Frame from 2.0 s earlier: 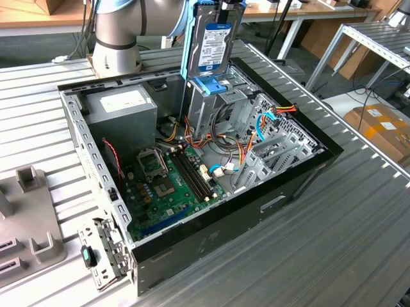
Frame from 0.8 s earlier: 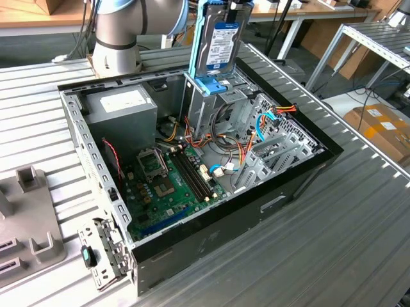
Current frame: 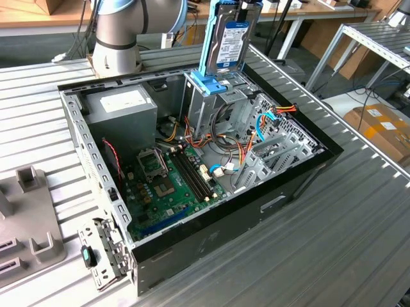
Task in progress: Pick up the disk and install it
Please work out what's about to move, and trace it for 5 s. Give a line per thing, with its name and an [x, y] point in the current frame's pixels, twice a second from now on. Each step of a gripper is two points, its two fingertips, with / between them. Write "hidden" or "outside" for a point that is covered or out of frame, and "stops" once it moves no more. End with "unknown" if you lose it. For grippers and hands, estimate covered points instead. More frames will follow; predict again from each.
hard disk in blue caddy: [229, 38] [229, 38] [230, 38] [232, 40] [234, 41] [236, 43] [240, 45] [243, 47] [247, 49] [250, 51] [252, 53]
gripper: [232, 14]/[239, 20] [233, 14]/[240, 20] [234, 15]/[242, 21] [237, 17]/[244, 22] [240, 18]/[247, 24] [242, 20]/[250, 26] [245, 21]/[253, 27] [249, 24]/[257, 30] [252, 25]/[260, 32] [255, 27]/[263, 33] [258, 29]/[266, 35]

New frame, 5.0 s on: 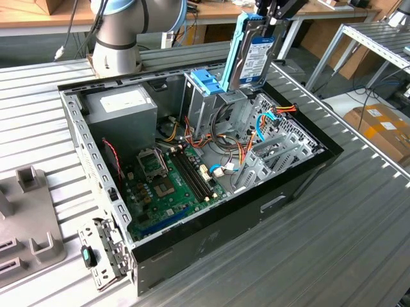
hard disk in blue caddy: [252, 53] [256, 55] [259, 57] [262, 58] [264, 58] [266, 59] [268, 57] [270, 56] [273, 57] [277, 60] [282, 65]
gripper: [258, 29]/[266, 35] [261, 31]/[270, 37] [265, 32]/[273, 39] [267, 34]/[276, 41] [271, 36]/[279, 43] [271, 36]/[280, 43] [274, 31]/[283, 37] [276, 30]/[285, 37] [279, 32]/[288, 38] [283, 35]/[292, 42] [289, 39]/[299, 46]

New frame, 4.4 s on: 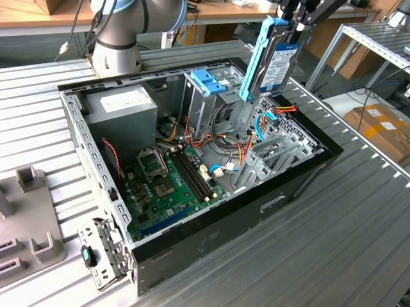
hard disk in blue caddy: [275, 59] [281, 64] [287, 70] [294, 76] [299, 81] [304, 86] [306, 89] [305, 90] stops
gripper: [282, 34]/[292, 41] [288, 38]/[298, 46] [295, 44]/[305, 51] [304, 50]/[315, 58] [312, 56]/[323, 65] [318, 61]/[329, 69] [318, 61]/[330, 69] [317, 62]/[328, 70] [317, 63]/[328, 72] stops

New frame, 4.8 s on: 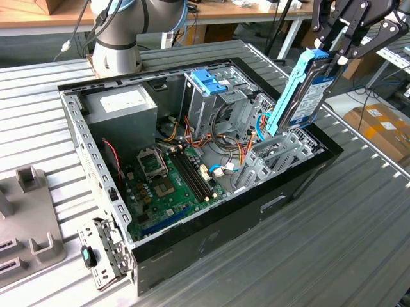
hard disk in blue caddy: [304, 92] [304, 93] [304, 93] [304, 94] [303, 94] [303, 94] [302, 95] [300, 100] [298, 102] stops
gripper: [317, 64]/[329, 73] [317, 65]/[328, 74] [316, 66]/[328, 75] [316, 66]/[327, 75] [316, 66]/[327, 75] [316, 66]/[327, 75] [315, 68]/[326, 77] [313, 74]/[325, 83] [312, 75]/[323, 85] stops

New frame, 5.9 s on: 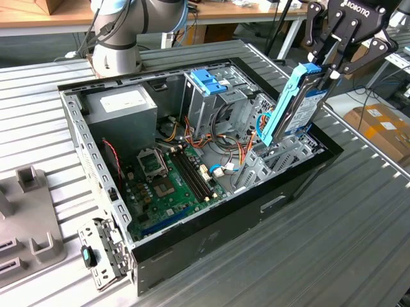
hard disk in blue caddy: [297, 104] [295, 107] [291, 109] [290, 111] [289, 112] stops
gripper: [311, 77]/[322, 87] [309, 80]/[320, 89] [306, 82]/[317, 91] [304, 84]/[315, 93] [303, 86]/[314, 95] stops

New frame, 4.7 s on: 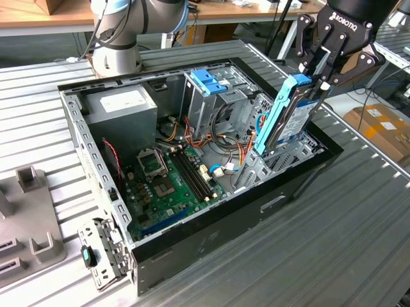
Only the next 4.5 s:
hard disk in blue caddy: [288, 113] [287, 116] [286, 118] [284, 120] [283, 123] [281, 125] [279, 129] [278, 132] [276, 136] [274, 138]
gripper: [302, 87]/[313, 96] [302, 88]/[313, 98] [300, 91]/[311, 101] [298, 94]/[309, 103] [297, 97]/[307, 106] [295, 100]/[305, 109] [293, 104]/[303, 113] [290, 108]/[300, 117] [289, 110]/[298, 119] [287, 114]/[296, 123]

